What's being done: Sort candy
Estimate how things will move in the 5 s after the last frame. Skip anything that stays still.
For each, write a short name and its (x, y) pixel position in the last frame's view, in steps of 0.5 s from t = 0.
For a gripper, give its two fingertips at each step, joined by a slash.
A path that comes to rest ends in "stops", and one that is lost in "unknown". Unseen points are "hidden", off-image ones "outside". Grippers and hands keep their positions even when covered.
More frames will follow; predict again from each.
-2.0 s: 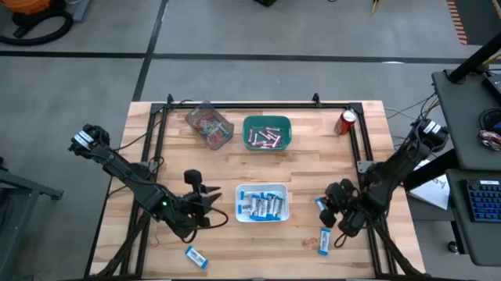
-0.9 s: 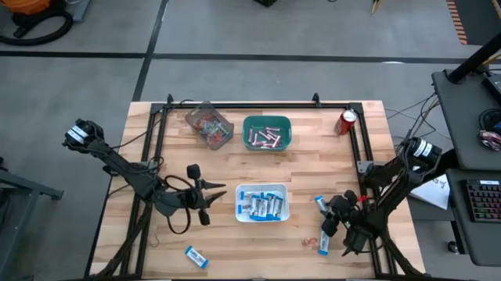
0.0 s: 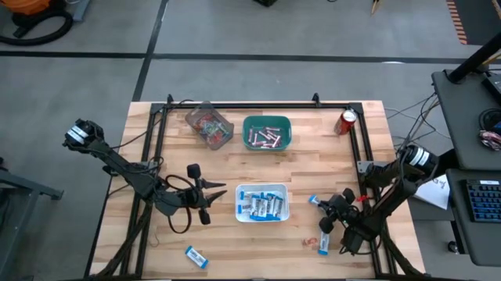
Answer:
blue and white candy bar: (323, 205) (323, 204) (322, 203) (322, 203) (315, 201) (305, 198) (296, 195) (282, 195) (268, 195) stops
robot's left gripper: (226, 185)/(227, 190) (226, 185)/(227, 190) (227, 186)/(228, 191) (227, 186)/(228, 191) (227, 186)/(228, 190) (227, 186)/(228, 190) (228, 185)/(229, 190) (226, 186)/(227, 191) (226, 187)/(227, 191) (219, 218)/(218, 223) (199, 239)/(197, 246)
robot's right gripper: (321, 204)/(321, 203) (321, 201)/(321, 201) (319, 204)/(322, 199) (319, 204)/(325, 197) (320, 200)/(320, 200) (315, 195)/(315, 195) (290, 195)/(290, 195) (276, 190)/(276, 190) (274, 192)/(276, 186) (270, 191)/(272, 183) (269, 191)/(271, 182)

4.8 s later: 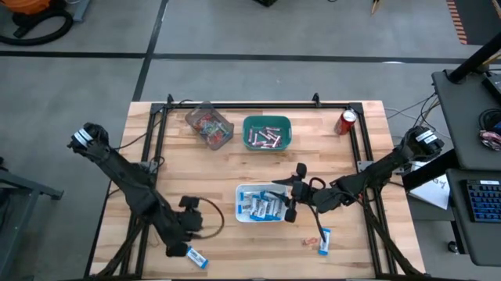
blue and white candy bar: (196, 257) (196, 257) (196, 257) (198, 255) (194, 246) (207, 206) (231, 188) (249, 190) (258, 194) (259, 197) (257, 198)
robot's left gripper: (203, 229)/(202, 235) (198, 248)/(194, 259) (195, 251)/(192, 261) (196, 248)/(194, 257) (193, 250)/(193, 250) (209, 208)/(209, 208) (230, 187)/(230, 187) (250, 189)/(250, 190) (253, 187)/(253, 187) (254, 194)/(254, 196) (251, 191)/(251, 199)
robot's right gripper: (269, 191)/(271, 182) (269, 191)/(271, 182) (269, 191)/(271, 182) (269, 191)/(271, 182) (269, 191)/(271, 182) (269, 189)/(271, 181) (268, 185)/(271, 177) (273, 181)/(276, 174) (282, 193)/(285, 187) (290, 195)/(294, 189) (301, 212)/(303, 205)

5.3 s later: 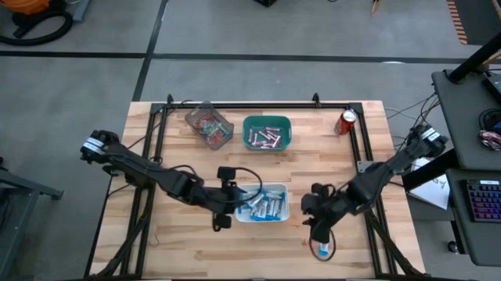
small pink wrapped candy: (310, 242) (310, 242) hidden hidden hidden hidden (261, 190) (260, 188) (259, 186) (255, 179) hidden
robot's left gripper: (247, 193)/(246, 202) (235, 201)/(233, 209) (227, 193)/(226, 202) (230, 196)/(229, 205) (234, 199)/(233, 208) (238, 201)/(237, 211) (245, 186)/(248, 198) (254, 180)/(257, 191) (257, 186)/(257, 188) (255, 184)/(255, 184) (225, 142)/(225, 142)
robot's right gripper: (303, 222)/(304, 214) (308, 242)/(309, 234) (314, 246)/(315, 238) (313, 243)/(314, 237) (308, 247)/(308, 246) (279, 222)/(280, 222) (266, 188)/(266, 188) (264, 185)/(264, 184) (263, 184)/(263, 184) (260, 188)/(264, 181) (260, 187)/(265, 178)

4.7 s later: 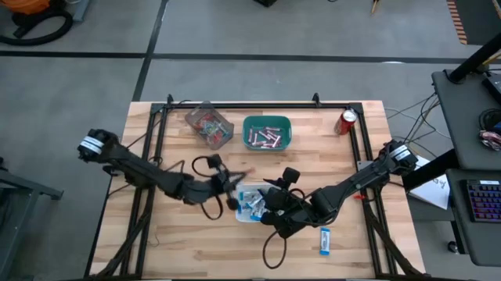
small pink wrapped candy: (249, 171) hidden hidden hidden hidden (208, 119) stops
blue and white candy bar: (325, 241) (325, 241) (325, 241) (325, 241) (325, 241) (325, 241) (325, 241) hidden hidden (308, 227) (284, 203)
robot's left gripper: (249, 173)/(249, 173) (214, 129)/(214, 129) (209, 117)/(209, 117) (207, 113)/(208, 116) (214, 130)/(216, 133) (214, 142)/(215, 146) (214, 149)/(216, 154) (216, 150)/(217, 154) (217, 150)/(219, 154) (220, 150)/(222, 153) (224, 158)/(226, 162)
robot's right gripper: (260, 188)/(264, 179) (260, 187)/(265, 178) (260, 185)/(265, 177) (259, 188)/(264, 178) (270, 209)/(273, 201) (307, 219)/(312, 212) (326, 233)/(335, 225) (322, 245)/(332, 240) (326, 243)/(330, 241) (317, 235)/(318, 234) (282, 203)/(282, 201)

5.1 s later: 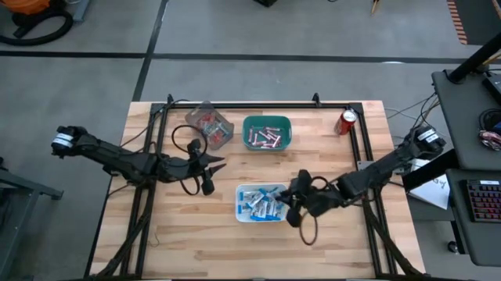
blue and white candy bar: (279, 197) (268, 196) stops
robot's left gripper: (224, 159)/(226, 164) (223, 173)/(224, 177) (210, 180)/(210, 185) (193, 151)/(194, 155) (195, 157)/(196, 161) (195, 157)/(195, 161) (193, 147)/(194, 150) stops
robot's right gripper: (277, 198)/(278, 196) (273, 201)/(276, 190) (267, 193)/(268, 182) (270, 165)/(270, 157) (289, 163)/(289, 158) (307, 165)/(307, 162) (312, 163)/(312, 161) stops

